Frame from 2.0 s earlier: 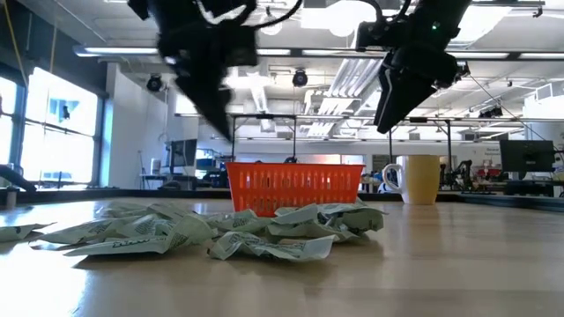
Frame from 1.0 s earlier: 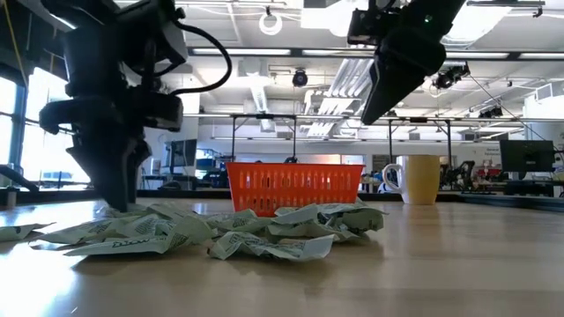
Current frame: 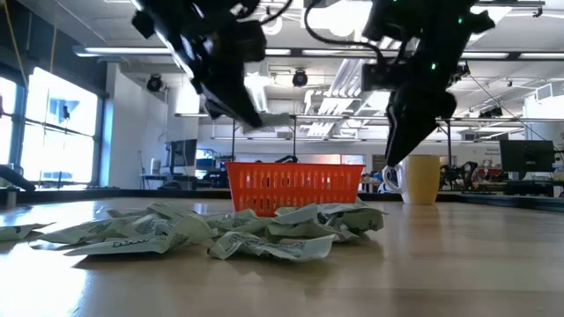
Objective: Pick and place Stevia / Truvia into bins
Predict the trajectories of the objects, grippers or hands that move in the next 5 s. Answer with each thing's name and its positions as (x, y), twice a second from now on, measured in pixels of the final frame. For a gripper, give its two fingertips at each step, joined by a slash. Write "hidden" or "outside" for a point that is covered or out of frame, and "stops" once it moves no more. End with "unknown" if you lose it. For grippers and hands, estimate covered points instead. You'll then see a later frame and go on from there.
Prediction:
green sweetener packet: (356, 204) (356, 204) (356, 204) (356, 204) (356, 204) (356, 204) (356, 204) (356, 204) (360, 201) (368, 192) (345, 142)
robot's left gripper: (261, 125)/(261, 122) (249, 122)/(252, 110) (221, 124)/(224, 119) (225, 126)/(228, 124) (251, 155)/(256, 148) (276, 194)/(284, 191) (262, 200)/(262, 200) (290, 122)/(291, 119) (278, 130)/(286, 112) (246, 122)/(256, 111) (255, 142)/(262, 136)
robot's right gripper: (389, 165)/(387, 160) (357, 185)/(363, 185) (359, 208)/(362, 207) (345, 140)/(345, 141) (314, 132)/(316, 145) (364, 121)/(367, 127) (381, 124)/(386, 129) (363, 168)/(354, 163) (356, 211)/(345, 204) (365, 213)/(362, 212) (323, 120)/(322, 121)

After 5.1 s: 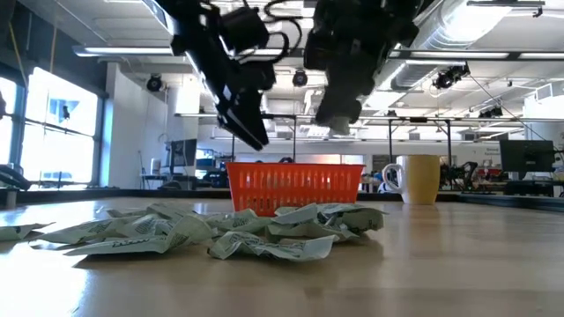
red plastic basket: (294, 188) (294, 188) (293, 185) (287, 183) (283, 189) (280, 189) stops
robot's left gripper: (263, 150)/(269, 144) (286, 178)/(290, 175) (295, 202)/(296, 205) (301, 201)/(301, 201) (284, 125)/(284, 125) (274, 159)/(274, 156) (238, 163)/(238, 161) (234, 141)/(235, 137) (203, 118)/(204, 114) (148, 126)/(147, 125) (132, 123)/(132, 119)
robot's right gripper: (317, 121)/(317, 126) (349, 104)/(352, 119) (375, 99)/(380, 103) (386, 120)/(391, 120) (358, 112)/(365, 118) (335, 178)/(337, 177) (323, 198)/(324, 197) (322, 198)/(323, 197) (324, 199)/(324, 199) (315, 132)/(315, 132) (328, 166)/(329, 165)

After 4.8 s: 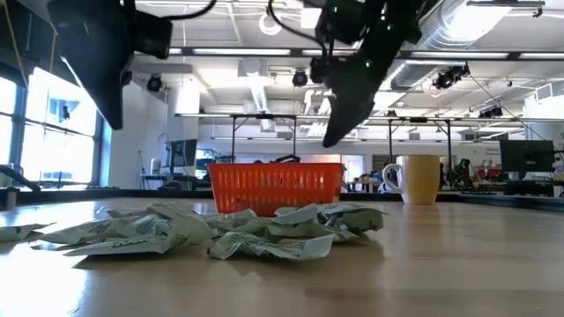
green sweetener packet: (125, 214) (125, 214) (125, 214) (125, 214) (125, 214) (125, 214) (134, 201) (157, 167) (180, 133) hidden hidden
robot's left gripper: (122, 128)/(121, 125) (149, 127)/(151, 124) (159, 133)/(162, 130) (124, 148)/(123, 145) (128, 151)/(127, 145) (145, 179)/(139, 163) (132, 211)/(121, 205) (163, 217)/(159, 221) (154, 186)/(154, 186) (254, 97)/(254, 97) (178, 125)/(168, 102)
robot's right gripper: (326, 146)/(328, 146) (328, 203)/(327, 198) (329, 206)/(329, 206) (285, 125)/(286, 126) (284, 113)/(294, 126) (341, 114)/(344, 121) (381, 150)/(379, 149) (368, 151)/(374, 147) (371, 108)/(381, 106) (378, 83)/(391, 82) (382, 87)/(387, 86)

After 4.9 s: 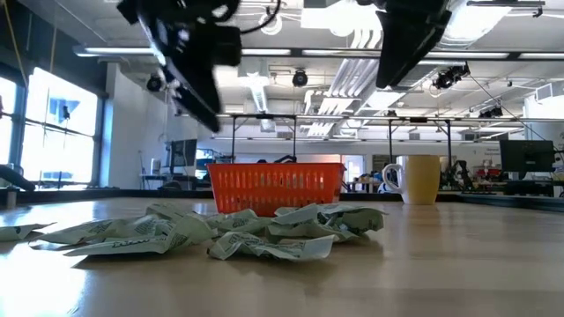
green sweetener packet: (18, 232) (18, 232) (18, 232) (68, 222) (147, 192) (261, 109) hidden hidden hidden hidden hidden
green sweetener packet: (349, 211) (349, 211) (349, 211) (349, 211) (349, 211) (349, 211) (349, 211) (349, 211) (349, 210) (357, 206) (354, 139)
green sweetener packet: (358, 221) (358, 221) (358, 221) (358, 221) (358, 221) (358, 221) (358, 221) (358, 221) (355, 220) (370, 217) (371, 163)
robot's left gripper: (218, 130)/(219, 111) (66, 145)/(75, 120) outside/(13, 193) outside/(15, 263) (157, 187)/(160, 187) (275, 120)/(277, 119) (219, 129)/(237, 118) (135, 103)/(147, 96) (96, 126)/(102, 123) (96, 126)/(101, 125) (100, 126)/(106, 124)
robot's right gripper: (382, 87)/(390, 86) (355, 88)/(371, 93) (356, 90)/(372, 94) (363, 93)/(370, 92) (403, 66)/(403, 63) (430, 47)/(432, 49) (421, 43)/(408, 57) (426, 141)/(369, 135) (350, 217)/(332, 195) (361, 223)/(353, 215) (361, 156)/(361, 156)

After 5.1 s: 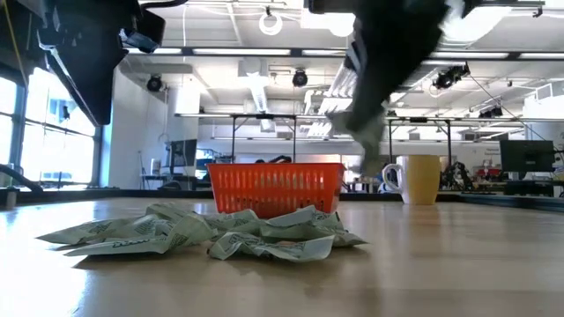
green sweetener packet: (352, 122) (345, 100) hidden hidden hidden hidden hidden hidden hidden hidden hidden
green sweetener packet: (370, 150) (363, 137) (376, 178) (389, 219) (394, 236) stops
robot's left gripper: (101, 126)/(107, 124) (111, 125)/(119, 121) (115, 124)/(124, 121) (114, 124)/(122, 121) (107, 125)/(114, 123) (108, 125)/(114, 123) (145, 119)/(152, 103) (146, 185)/(165, 166) (162, 225)/(178, 216) (175, 156)/(176, 155) (252, 133)/(262, 124)
robot's right gripper: (352, 130)/(352, 130) (344, 103)/(344, 104) (368, 121)/(363, 133) (408, 206)/(380, 201) (394, 234)/(389, 233) (301, 124)/(302, 126) (353, 119)/(349, 126) (462, 140)/(429, 140) (470, 133)/(441, 133) (465, 116)/(439, 118) (468, 119)/(444, 124)

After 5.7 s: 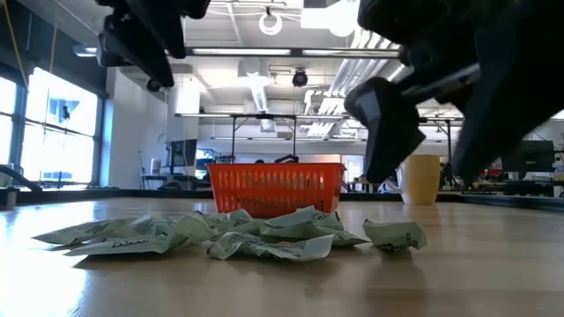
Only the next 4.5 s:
green sweetener packet: (394, 236) (378, 198) (363, 160) (345, 144) (325, 161) (309, 174) (311, 173) (313, 169) stops
robot's left gripper: (173, 85)/(185, 56) (152, 79)/(158, 54) (155, 80)/(161, 57) (166, 85)/(172, 68) (163, 94)/(169, 79) (154, 93)/(159, 77) (155, 94)/(160, 79) (190, 102)/(187, 83) (211, 200)/(198, 196) (219, 200)/(206, 200)
robot's right gripper: (456, 175)/(370, 183) (426, 261)/(362, 244) (362, 246)/(360, 246) (329, 133)/(329, 133) (318, 130)/(319, 139) (303, 179)/(304, 178) (295, 158)/(295, 158) (355, 121)/(341, 132) (437, 127)/(397, 129) (477, 126)/(430, 124)

